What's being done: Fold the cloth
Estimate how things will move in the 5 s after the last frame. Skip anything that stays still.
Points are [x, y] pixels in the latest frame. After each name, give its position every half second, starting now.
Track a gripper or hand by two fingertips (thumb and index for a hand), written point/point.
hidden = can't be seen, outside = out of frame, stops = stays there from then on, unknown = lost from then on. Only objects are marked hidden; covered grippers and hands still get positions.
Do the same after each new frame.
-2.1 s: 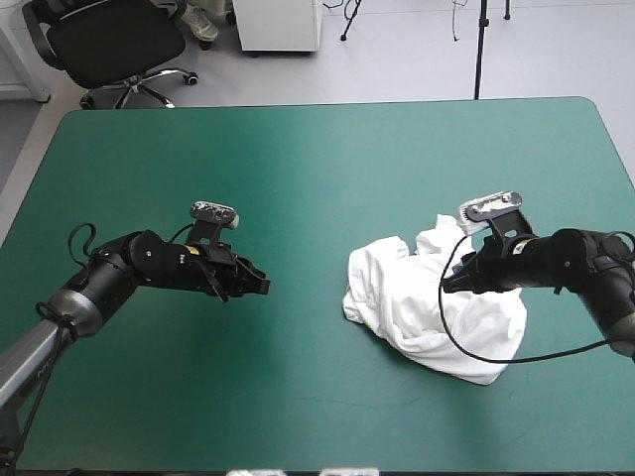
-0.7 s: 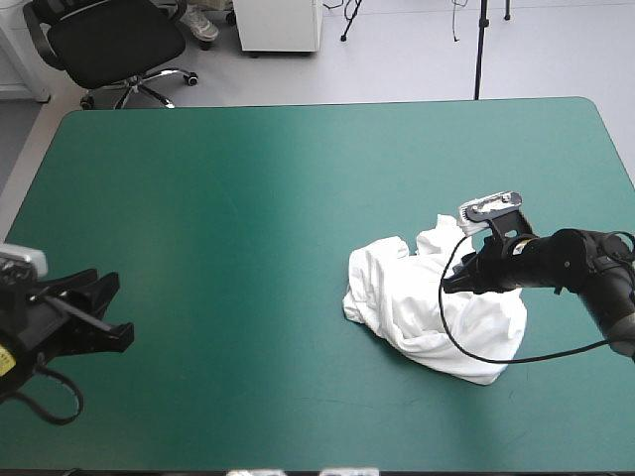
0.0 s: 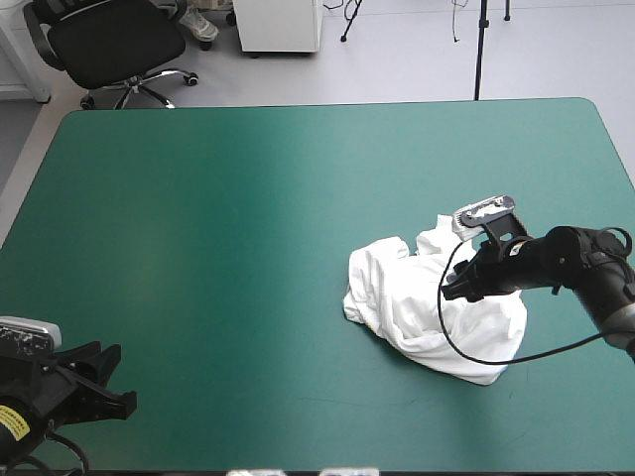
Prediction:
white T-shirt: [437, 300] [437, 300] [411, 305] [384, 310] [299, 317] [271, 314] stops
left gripper: [119, 346]/[98, 343] [122, 342]/[102, 338] [125, 341]/[105, 337] [127, 339]/[107, 335] [126, 342]/[105, 339] [123, 347]/[98, 344] [133, 340]/[106, 335] [168, 321]/[151, 307] [189, 318]/[180, 300] [189, 318]/[186, 311] [189, 318]/[186, 311]
right gripper: [447, 281]/[457, 266] [457, 300]/[449, 274] [426, 297]/[420, 281] [393, 294]/[390, 288] [303, 302]/[300, 296] [282, 291]/[273, 282] [323, 275]/[298, 254] [414, 288]/[393, 261] [421, 291]/[401, 263] [419, 292]/[402, 263] [391, 293]/[377, 265]

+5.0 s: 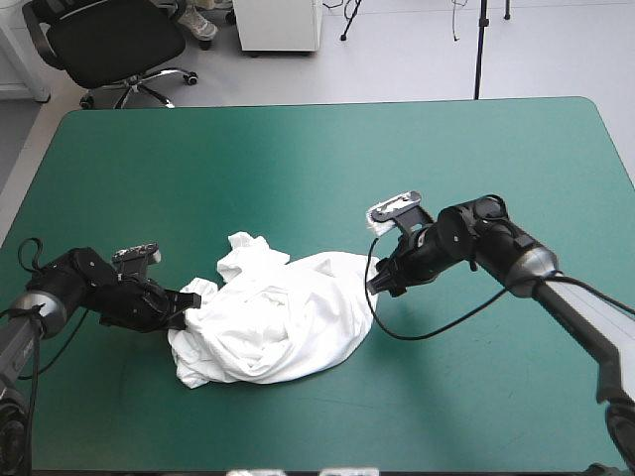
white T-shirt: [273, 314] [273, 314] [274, 313] [263, 286] [271, 272] [280, 258] [329, 285] [325, 270] [325, 281] stops
left gripper: [189, 318]/[186, 311] [189, 318]/[186, 311] [188, 315]/[185, 308] [169, 250]/[166, 243] outside outside [104, 115]/[98, 106] [171, 129]/[167, 122] [217, 148]/[202, 134] [193, 198]/[180, 177] [177, 316]/[166, 293]
right gripper: [393, 294]/[379, 266] [368, 284]/[356, 261] [368, 278]/[365, 272] [391, 224]/[391, 217] outside outside [570, 137]/[571, 128] [453, 144]/[454, 138] [451, 157]/[450, 133] [466, 140]/[470, 116] [474, 189]/[477, 164]

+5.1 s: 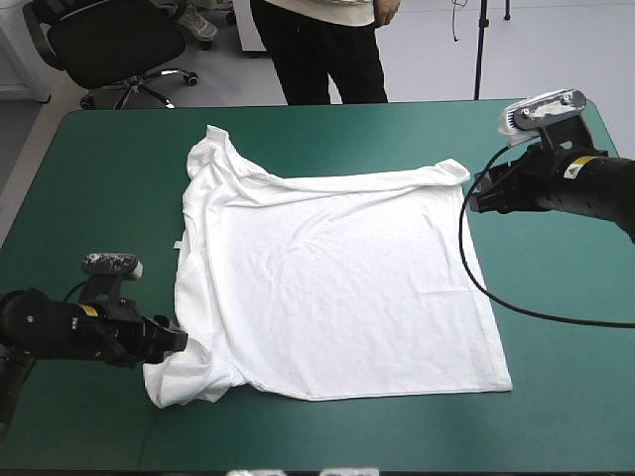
white T-shirt: [325, 281] [325, 281] [317, 277] [302, 271] [266, 271] [220, 279] [194, 283] stops
left gripper: [174, 342]/[164, 319] [183, 392]/[182, 364] [164, 369]/[163, 352] [135, 327]/[133, 321] [91, 286]/[89, 280] [45, 277]/[43, 271] [28, 280]/[16, 270] [82, 320]/[67, 301] [177, 412]/[181, 382] [221, 455]/[235, 425] [234, 440]/[243, 425]
right gripper: [475, 201]/[478, 177] [474, 209]/[478, 184] [474, 210]/[477, 185] [472, 211]/[474, 186] [466, 213]/[465, 188] [460, 216]/[455, 192] [457, 217]/[451, 196] stops
human hand: [377, 18]/[380, 26] [382, 14]/[385, 22] [388, 13]/[391, 22] [391, 13]/[394, 22] [386, 13]/[389, 21] stops

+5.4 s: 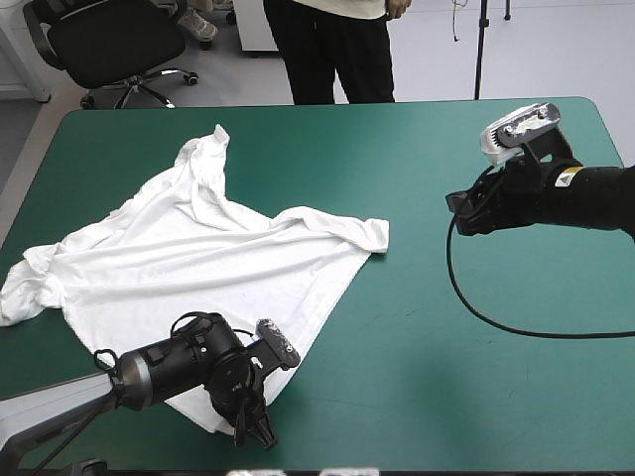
white T-shirt: [193, 283] [193, 283] [193, 283] [193, 283] [192, 282] [189, 254] [250, 206] [314, 158] [314, 189] [317, 97] [317, 92]
left gripper: [243, 429]/[248, 425] [242, 429]/[247, 425] [243, 429]/[248, 425] [243, 429]/[248, 425] [243, 419]/[248, 415] [204, 270]/[209, 266] outside outside [177, 0]/[173, 0] outside outside
right gripper: [454, 217]/[447, 197] [419, 237]/[407, 210] [396, 234]/[383, 209] [381, 235]/[375, 224] [376, 228]/[373, 222] [383, 188]/[381, 182] outside outside outside outside outside

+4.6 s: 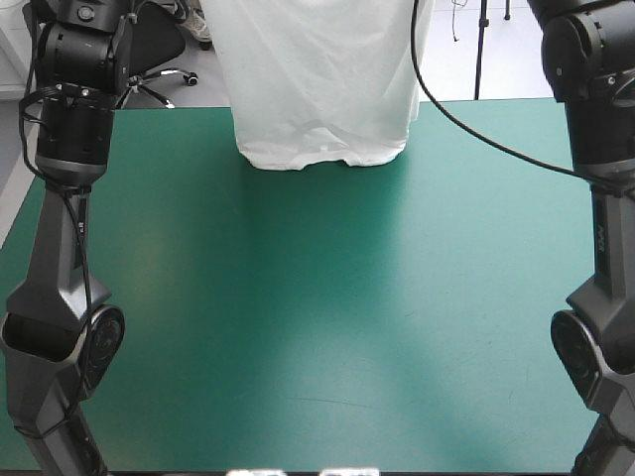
white T-shirt: [319, 61] [317, 103] [314, 144] [313, 185] [319, 226] [322, 270] [324, 289] [325, 295] stops
left gripper: outside outside [199, 206]/[197, 200] [194, 251]/[192, 245] [186, 317]/[185, 311] [185, 385]/[185, 379] [186, 408]/[189, 386] [188, 396]/[186, 372] [186, 368]/[174, 358] [173, 402]/[166, 377] [186, 409]/[183, 387]
right gripper: outside outside [446, 193]/[446, 187] [453, 236]/[453, 230] [474, 313]/[476, 306] [486, 383]/[488, 376] [483, 399]/[490, 379] [494, 397]/[499, 369] [514, 388]/[509, 362] [515, 386]/[506, 360] [508, 387]/[499, 361]

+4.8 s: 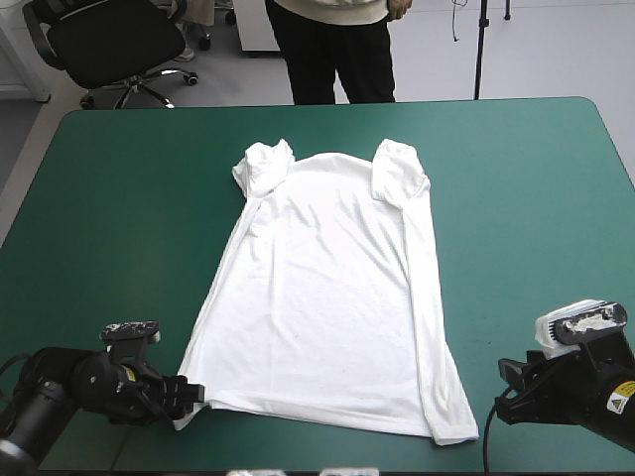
white T-shirt: [325, 295] [324, 296] [324, 297] [324, 297] [324, 297] [324, 297] [323, 285] [315, 208] [302, 127] [318, 163] [322, 178]
left gripper: [188, 411]/[183, 380] [184, 406]/[184, 398] [186, 405]/[187, 398] [188, 405]/[189, 398] [187, 405]/[188, 398] [187, 407]/[188, 400] [178, 382]/[178, 375] [119, 218]/[113, 211] [51, 46]/[44, 40] outside outside
right gripper: [509, 388]/[500, 361] [507, 386]/[498, 360] [490, 403]/[493, 375] [478, 414]/[486, 384] [469, 414]/[471, 387] [450, 414]/[450, 399] [440, 380]/[439, 372] [468, 220]/[469, 212] [532, 56]/[538, 47] outside outside

